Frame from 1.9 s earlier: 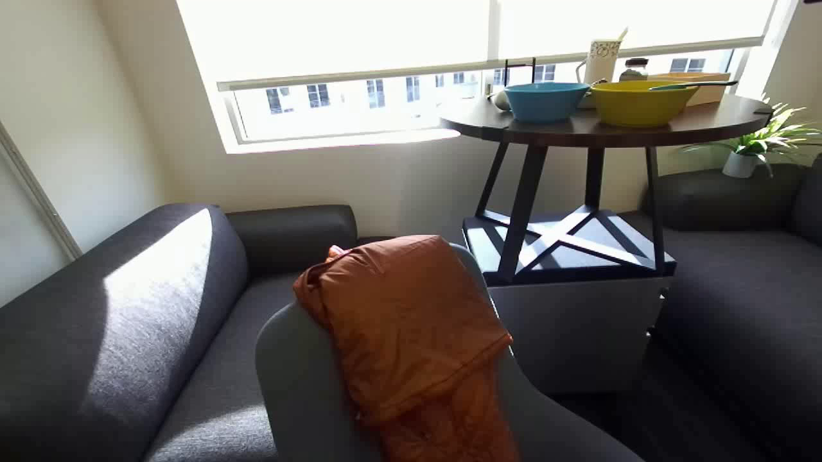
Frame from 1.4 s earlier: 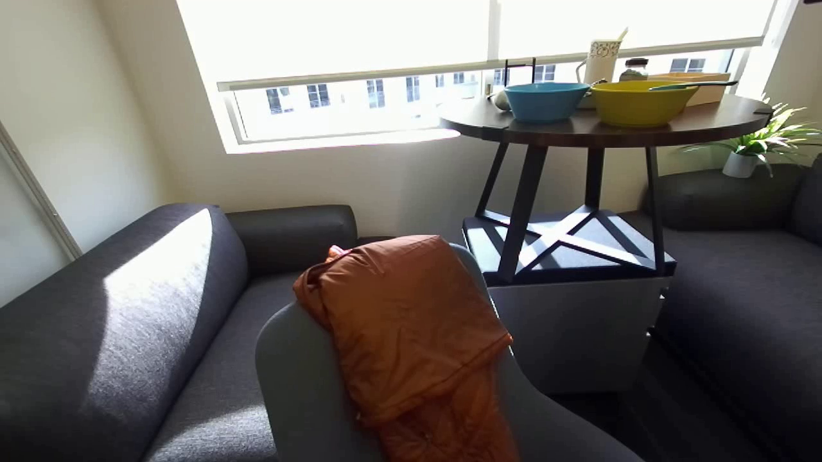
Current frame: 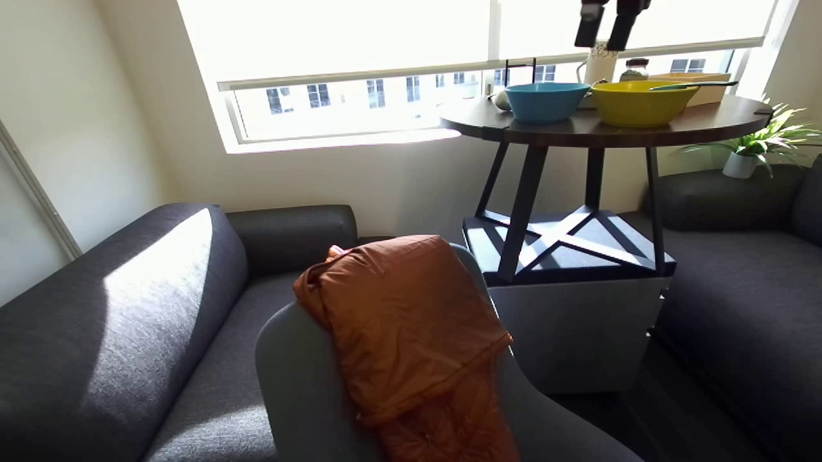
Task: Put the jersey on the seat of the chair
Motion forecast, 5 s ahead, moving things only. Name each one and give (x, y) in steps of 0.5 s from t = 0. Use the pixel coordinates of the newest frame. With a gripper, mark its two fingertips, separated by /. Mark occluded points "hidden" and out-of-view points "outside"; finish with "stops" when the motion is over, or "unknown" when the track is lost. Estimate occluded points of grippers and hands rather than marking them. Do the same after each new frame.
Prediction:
gripper: (613, 51)/(582, 49) (544, 125)/(506, 139) (536, 129)/(494, 139) (448, 152)/(396, 150) (403, 198)/(351, 198) (394, 200)/(344, 198) (359, 219)/(317, 206) (346, 245)/(307, 231) (329, 278)/(295, 265) (304, 273)/(291, 268) (299, 270)/(298, 270)

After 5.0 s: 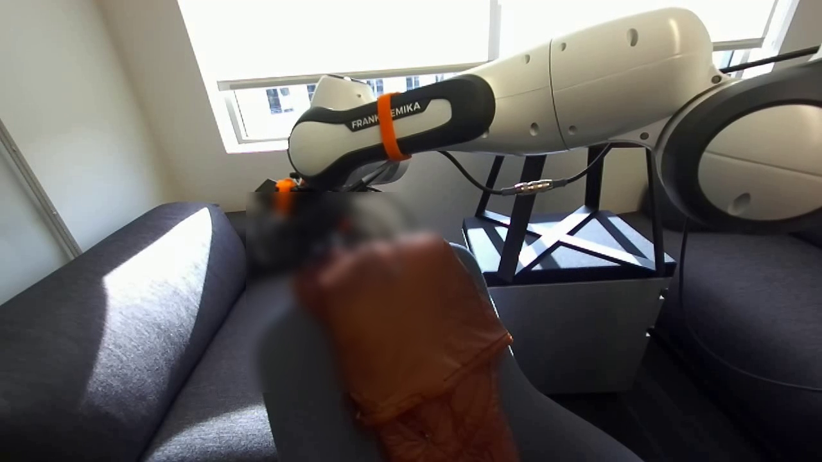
orange jacket: (414, 349) (405, 343) (401, 342) (401, 340) (405, 333) (404, 318) (403, 314) (405, 305) (408, 290) (410, 282) (413, 293)
gripper: (299, 270)/(298, 270) (274, 241)/(273, 241) (249, 239)/(248, 238) (253, 240)/(252, 239) (299, 189)/(297, 188) (309, 125)/(308, 124) (305, 114)/(304, 114) (328, 108)/(326, 108) (363, 53)/(361, 53) (378, 22)/(376, 22) (395, 32)/(393, 33)

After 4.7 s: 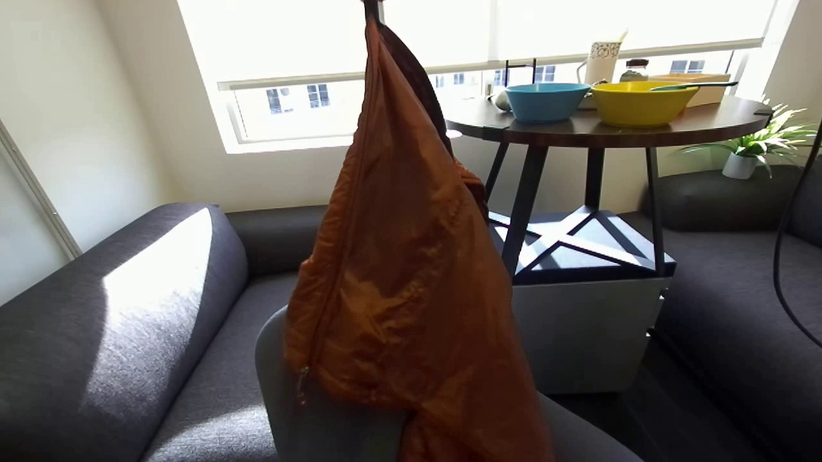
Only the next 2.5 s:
orange jacket: (411, 280) (414, 299) (417, 318) (449, 364) (473, 411) (485, 425)
gripper: (379, 25)/(377, 25) (391, 34)/(388, 35) (376, 79)/(373, 80) (405, 137)/(392, 142) (417, 103)/(367, 115) unknown

